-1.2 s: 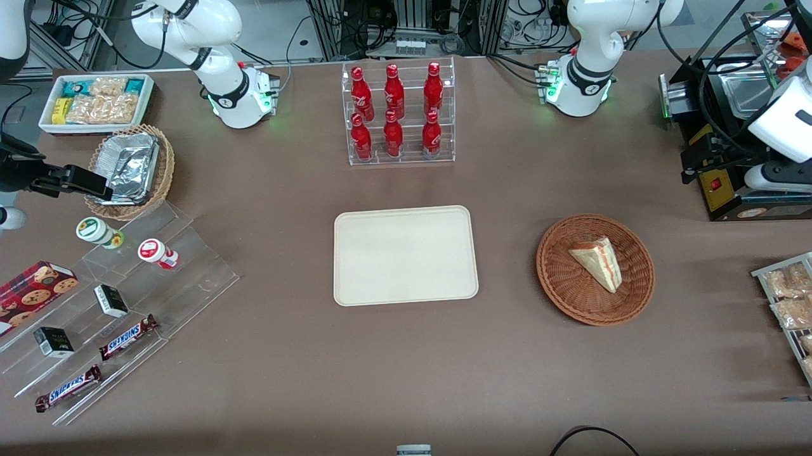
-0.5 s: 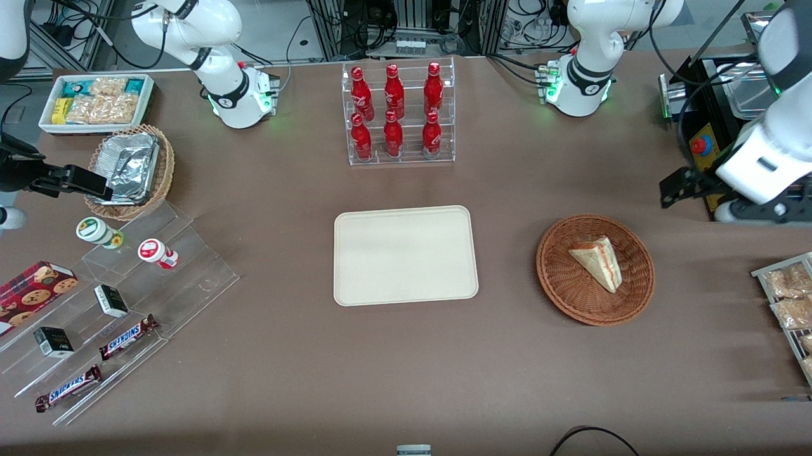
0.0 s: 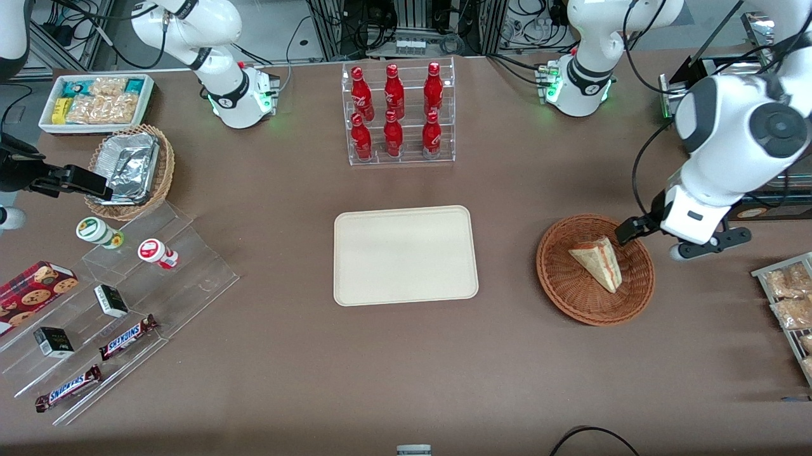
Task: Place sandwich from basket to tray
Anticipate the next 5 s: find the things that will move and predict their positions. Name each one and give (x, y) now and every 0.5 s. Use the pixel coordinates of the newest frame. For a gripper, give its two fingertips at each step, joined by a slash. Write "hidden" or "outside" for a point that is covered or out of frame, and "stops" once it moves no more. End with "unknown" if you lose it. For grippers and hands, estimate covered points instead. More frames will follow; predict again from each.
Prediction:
triangular sandwich: (599, 262) (599, 262) (599, 266) (599, 266) (600, 268) (598, 272) (578, 272) (490, 261) (435, 255) (410, 250) (404, 248)
gripper: (623, 241)/(662, 230) (604, 244)/(635, 228) (594, 252)/(623, 236) (587, 259)/(615, 243) (590, 257)/(604, 249) (613, 257)/(620, 253) (575, 254)/(582, 252) (483, 242)/(490, 242) (430, 235)/(436, 235) (408, 234)/(414, 235) (402, 233)/(407, 233)

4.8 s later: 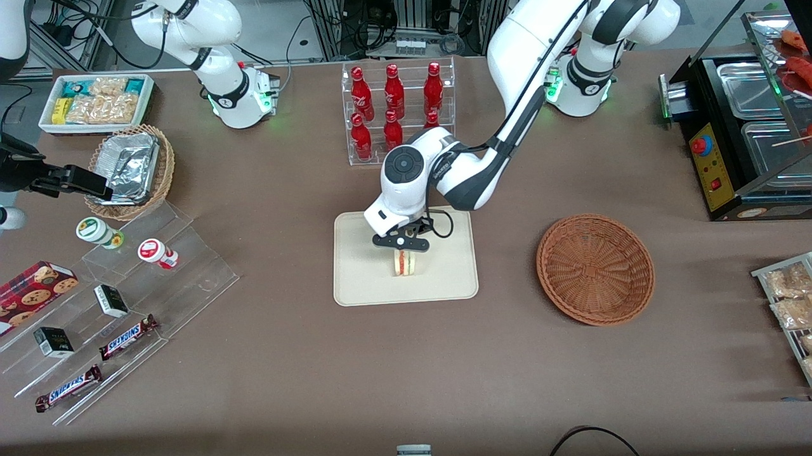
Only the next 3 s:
gripper: (403, 235)/(409, 235) (401, 232)/(406, 232) (394, 233)/(414, 235) (386, 239)/(422, 239) (419, 236)/(460, 230) (528, 222)/(574, 215) (614, 196)/(665, 196)

